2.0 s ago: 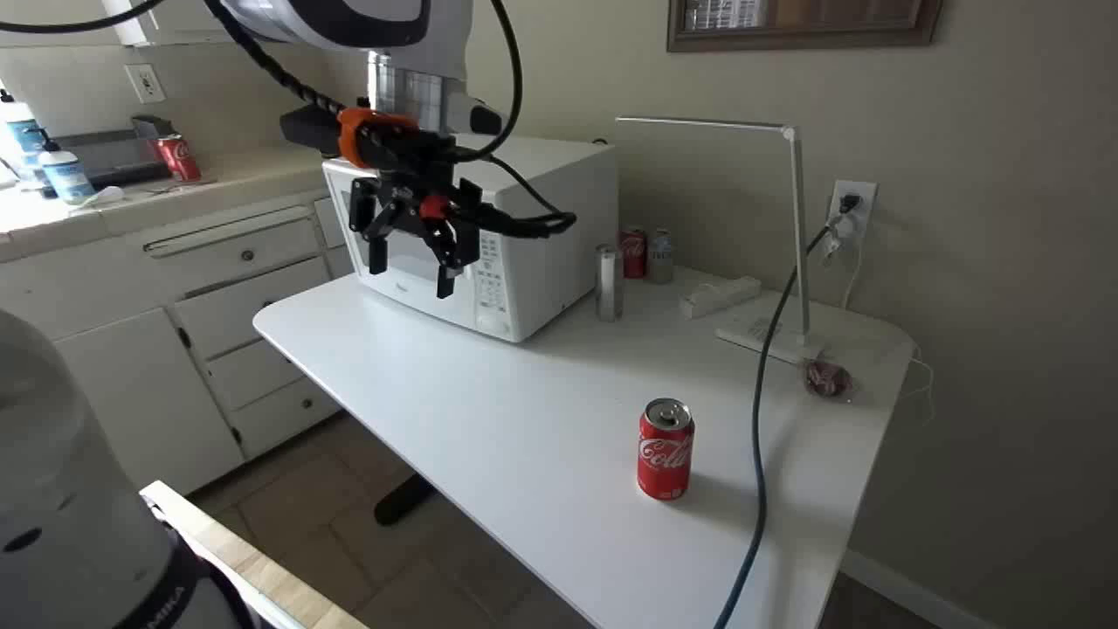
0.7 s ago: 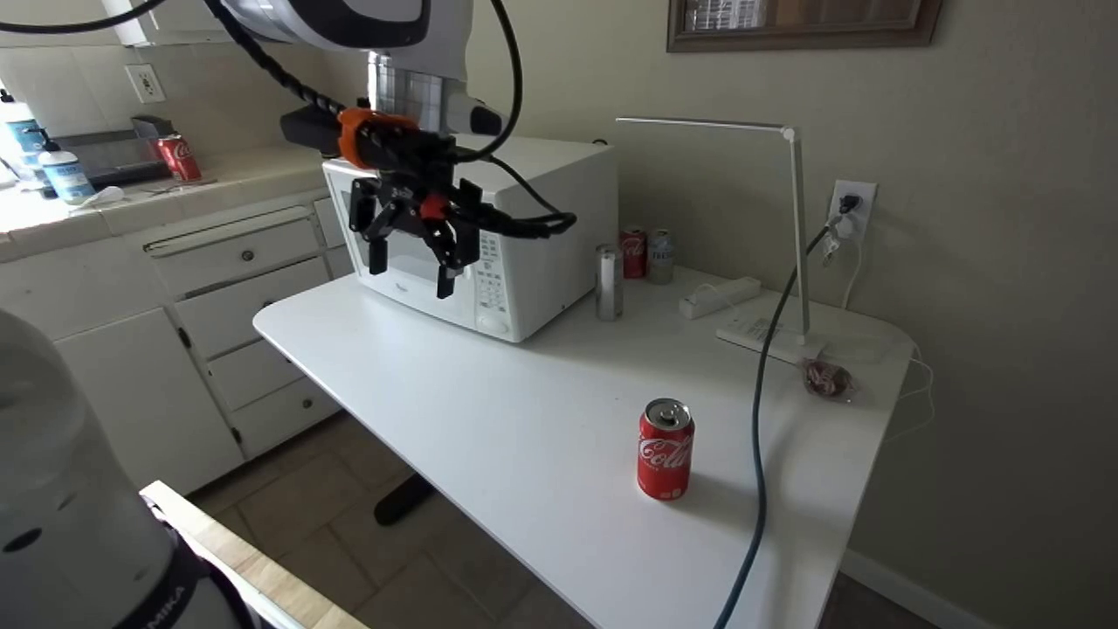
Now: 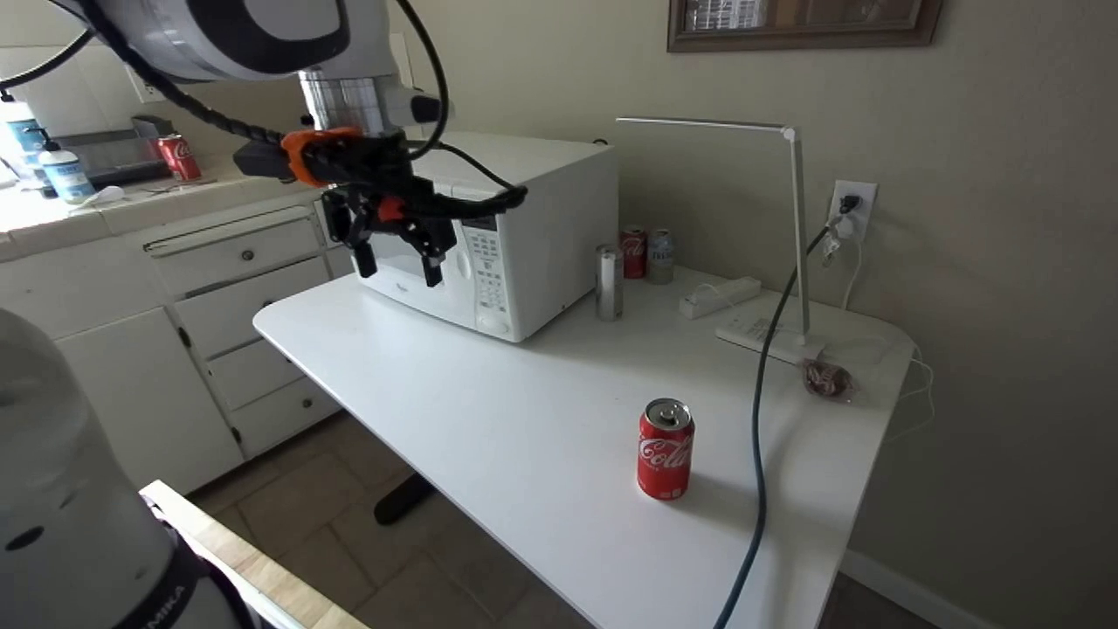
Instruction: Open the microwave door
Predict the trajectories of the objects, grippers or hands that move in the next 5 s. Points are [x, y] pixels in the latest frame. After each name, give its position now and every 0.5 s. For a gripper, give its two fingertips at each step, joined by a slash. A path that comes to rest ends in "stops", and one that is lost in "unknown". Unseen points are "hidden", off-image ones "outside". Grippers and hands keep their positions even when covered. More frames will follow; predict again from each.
gripper: [437, 282]/[376, 275] [457, 224]/[408, 218] [453, 252]/[410, 252] [459, 290]/[415, 288] [465, 307]/[420, 305] [464, 315]/[418, 312] [469, 337]/[431, 329] [495, 330]/[483, 327] [484, 360]/[483, 359] [488, 353]/[488, 353] [463, 348]/[463, 348]

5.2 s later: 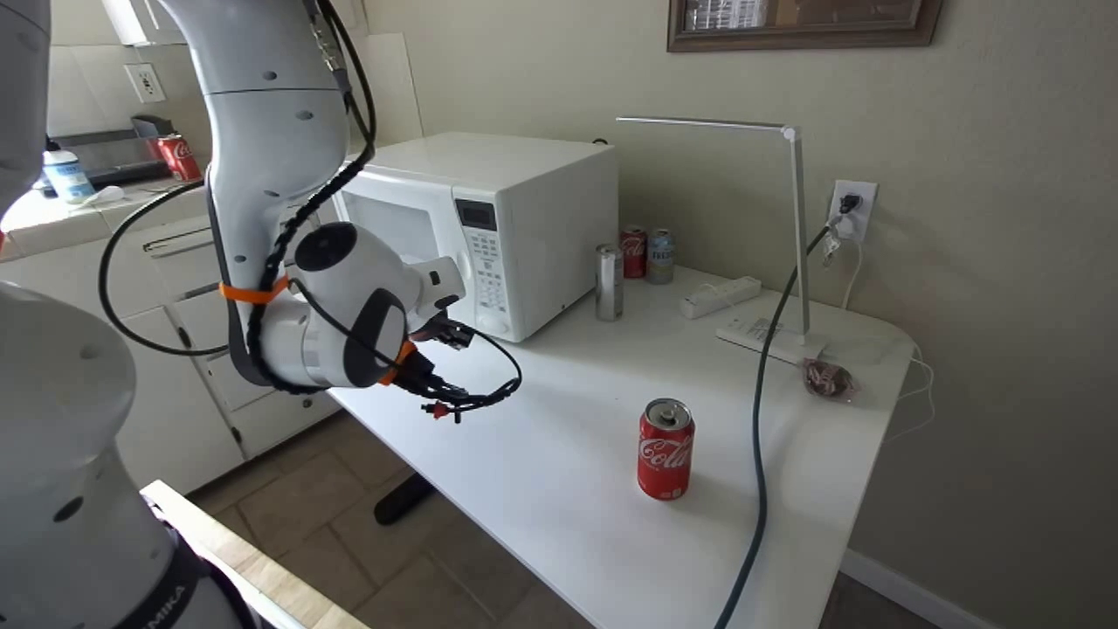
gripper: [458, 345]/[458, 345] [446, 340]/[446, 340] [459, 331]/[459, 331] [471, 330]/[470, 330] [485, 324]/[485, 324] [485, 324]/[485, 324] [487, 324]/[487, 324] [493, 326]/[492, 326] [497, 324]/[496, 324] stops

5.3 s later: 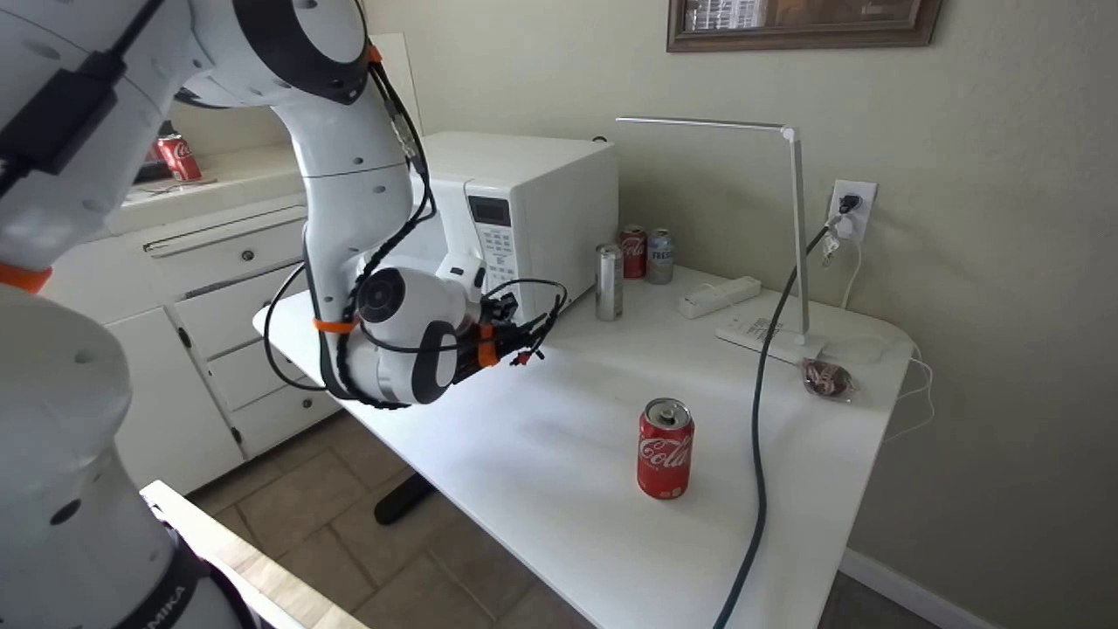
gripper: [506, 321]/[506, 321] [508, 319]/[508, 319] [508, 319]/[508, 320] [513, 317]/[513, 317] [516, 315]/[516, 315] [521, 312]/[521, 312] [523, 313]/[523, 313] [539, 307]/[538, 308] [527, 321]/[527, 321] [523, 324]/[522, 324] [513, 314]/[513, 314]

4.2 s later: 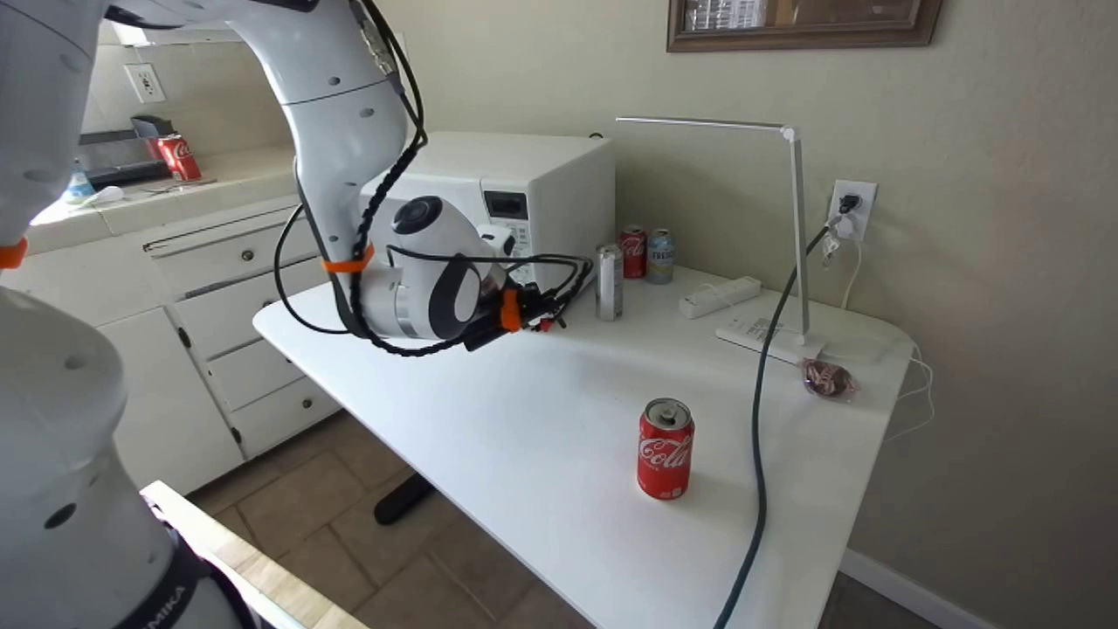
gripper: [525, 324]/[525, 325] [518, 320]/[517, 321] [518, 312]/[518, 313] [525, 318]/[525, 318] [526, 318]/[525, 318] [525, 317]/[525, 317] [525, 316]/[524, 316] [524, 315]/[524, 315] [523, 312]/[523, 312] [527, 308]/[526, 308] [530, 302]/[530, 302]

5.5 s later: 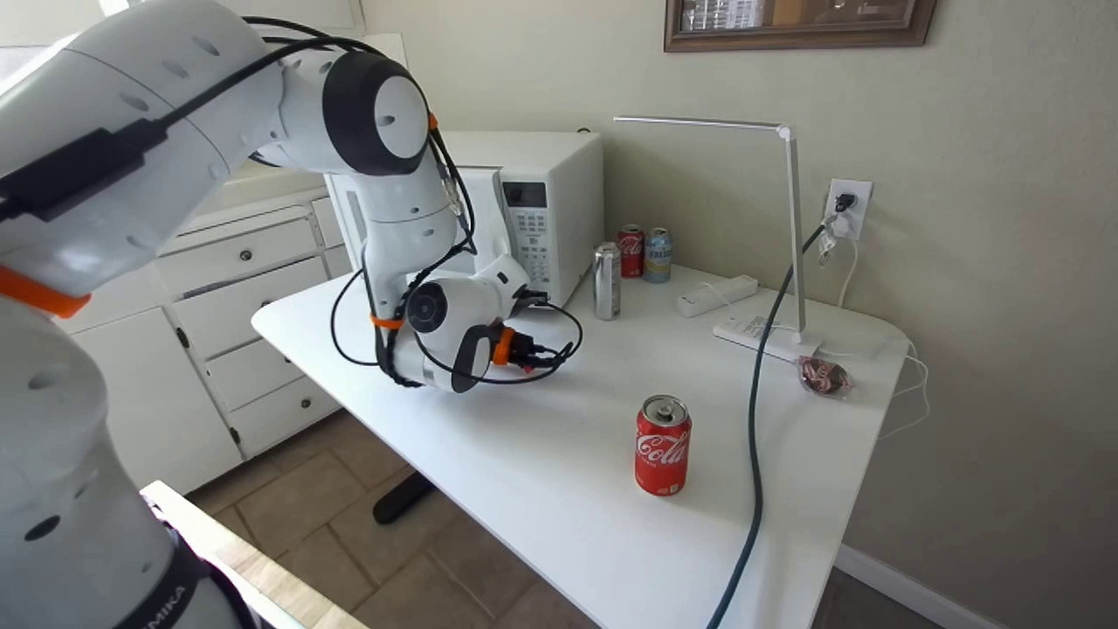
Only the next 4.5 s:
white microwave door: [423, 231] [425, 231] [424, 233] [421, 236] [417, 239] [412, 242] [406, 247] [399, 251] [390, 254] [381, 257]
gripper: [536, 296]/[536, 296] [540, 292]/[540, 292] [541, 293]/[540, 293] [540, 299]/[540, 299] [554, 324]/[547, 326] [534, 279]/[495, 285] [494, 178]/[439, 180] [488, 168]/[431, 163] [476, 181]/[420, 169] [471, 190]/[416, 178]

